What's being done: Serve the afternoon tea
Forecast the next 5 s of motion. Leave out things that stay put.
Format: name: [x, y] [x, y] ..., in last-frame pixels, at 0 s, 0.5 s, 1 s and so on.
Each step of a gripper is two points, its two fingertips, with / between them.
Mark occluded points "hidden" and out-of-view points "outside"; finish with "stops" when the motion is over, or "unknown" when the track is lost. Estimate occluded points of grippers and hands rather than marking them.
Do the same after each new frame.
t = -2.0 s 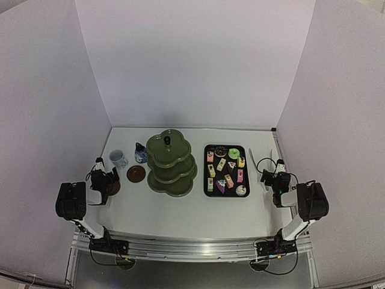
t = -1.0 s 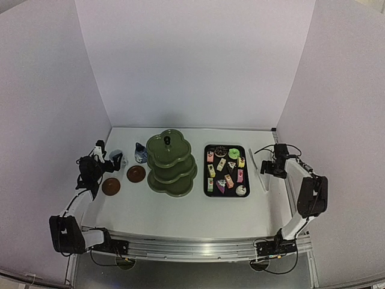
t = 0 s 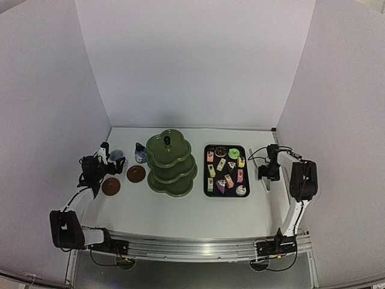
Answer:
metal tongs: [262, 169] [260, 168] [269, 158] [258, 163] [249, 177] [248, 183] stops
right gripper: [260, 177]/[269, 177] [260, 176]/[267, 176] [268, 163]/[276, 163] [257, 167]/[265, 165] [249, 183]/[257, 180] [247, 188]/[255, 186] stops

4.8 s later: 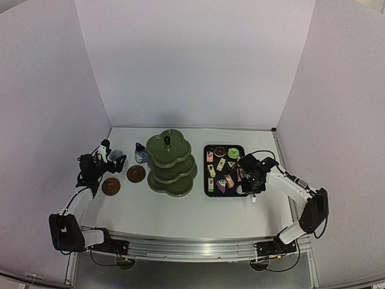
metal tongs: [246, 185] [247, 183] [249, 182] [249, 179] [237, 168] [216, 166] [208, 168] [204, 170] [204, 170] [204, 169] [208, 170]
pink cake slice: [239, 175] [240, 174] [241, 172] [242, 169] [227, 156] [203, 155] [195, 159] [191, 161] hidden hidden hidden
right gripper: [245, 190]/[252, 187] [247, 188]/[253, 186] [248, 187]/[255, 184] [248, 184]/[255, 182] [236, 173]/[243, 169] [217, 171]/[222, 167] [209, 173]/[214, 169] [206, 175]/[210, 171] [205, 176]/[210, 171] [206, 175]/[211, 169] [209, 175]/[214, 169]

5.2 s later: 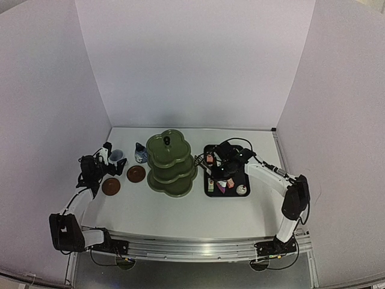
metal tongs: [209, 170] [219, 171] [221, 178] [221, 181] [222, 179] [223, 178] [216, 192] [209, 192] [201, 190] stops
yellow-green cake slice: [211, 171] [211, 171] [211, 171] [211, 171] [211, 168] [207, 166] [196, 184] [189, 184] [183, 181] stops
left gripper: [112, 153]/[126, 158] [112, 153]/[126, 158] [112, 153]/[126, 158] [112, 153]/[126, 159] [112, 155]/[126, 160] [110, 158]/[125, 163] [107, 167]/[122, 171] [108, 172]/[123, 175] stops
right gripper: [211, 176]/[216, 170] [220, 177]/[226, 172] [222, 183]/[228, 178] [221, 185]/[228, 181] [223, 183]/[228, 180] [224, 184]/[229, 179] [220, 197]/[224, 192] [212, 197]/[216, 192] [204, 194]/[207, 190] stops

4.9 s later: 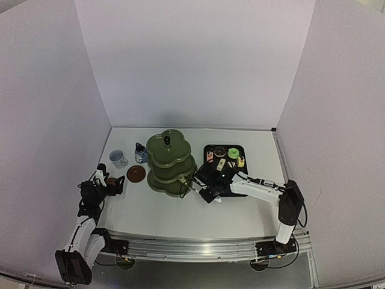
metal tongs: [199, 188] [209, 188] [217, 190] [225, 196] [220, 196] [219, 196] [221, 191] [198, 198] [184, 195] stops
green layered cake slice: hidden [211, 185] [211, 185] [211, 185] [211, 185] [210, 185] [207, 179] [177, 190] [165, 188] [167, 185] [169, 184]
left gripper: [108, 173]/[124, 176] [109, 173]/[124, 176] [109, 173]/[125, 176] [109, 173]/[125, 176] [109, 173]/[125, 177] [102, 169]/[117, 171] [100, 170]/[116, 172] [101, 174]/[117, 174] stops
right gripper: [201, 194]/[206, 188] [210, 193]/[216, 188] [218, 196]/[224, 191] [224, 202]/[231, 198] [219, 202]/[227, 198] [218, 201]/[224, 198] [221, 195]/[227, 192] [202, 203]/[206, 198] [189, 200]/[192, 195] [186, 199]/[190, 194] [186, 199]/[190, 193]

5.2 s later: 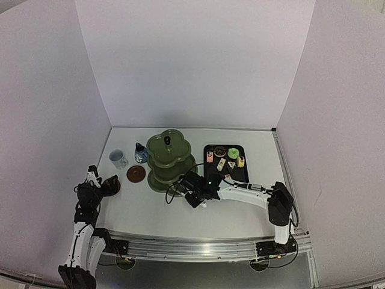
metal tongs: [182, 193] [185, 193] [197, 194] [215, 192] [235, 166] [234, 154] [232, 155] [231, 157] [231, 158] [232, 155] [220, 142]
chocolate donut: [220, 152] [220, 152] [220, 152] [220, 152] [220, 152] [220, 152] [220, 152] [219, 152] [219, 152] [220, 149] [205, 133]
left gripper: [102, 175]/[117, 175] [102, 175]/[117, 176] [102, 175]/[117, 176] [102, 175]/[117, 176] [102, 170]/[118, 172] [105, 169]/[120, 172] [105, 168]/[121, 171] [105, 168]/[120, 170] [105, 167]/[120, 170] [106, 167]/[121, 169] [108, 170]/[123, 173]
right gripper: [186, 199]/[190, 193] [188, 199]/[192, 193] [200, 200]/[205, 194] [216, 198]/[222, 192] [235, 171]/[242, 167] [234, 159]/[241, 156] [233, 160]/[239, 157] [232, 162]/[239, 158] [232, 162]/[238, 159] [234, 159]/[239, 156] [224, 149]/[229, 145]

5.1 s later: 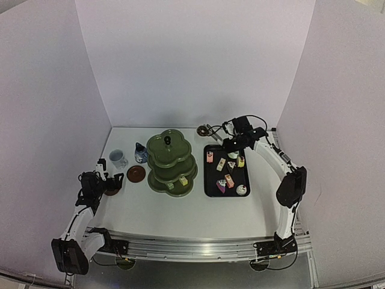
metal tongs: [218, 140] [206, 150] [201, 155] [201, 159] [198, 160] [197, 161] [201, 157] [215, 153] [234, 152] [245, 154] [245, 157]
chocolate donut: [203, 131] [189, 143] [184, 149] hidden hidden hidden hidden hidden hidden hidden hidden
right gripper: [223, 148]/[227, 143] [211, 156]/[215, 152] [205, 161]/[209, 157] [204, 164]/[208, 160] [202, 166]/[206, 161] [202, 167]/[206, 161] [204, 163]/[208, 157] [216, 159]/[222, 154] [234, 158]/[241, 154] [246, 159]/[253, 155] [246, 161]/[253, 158]

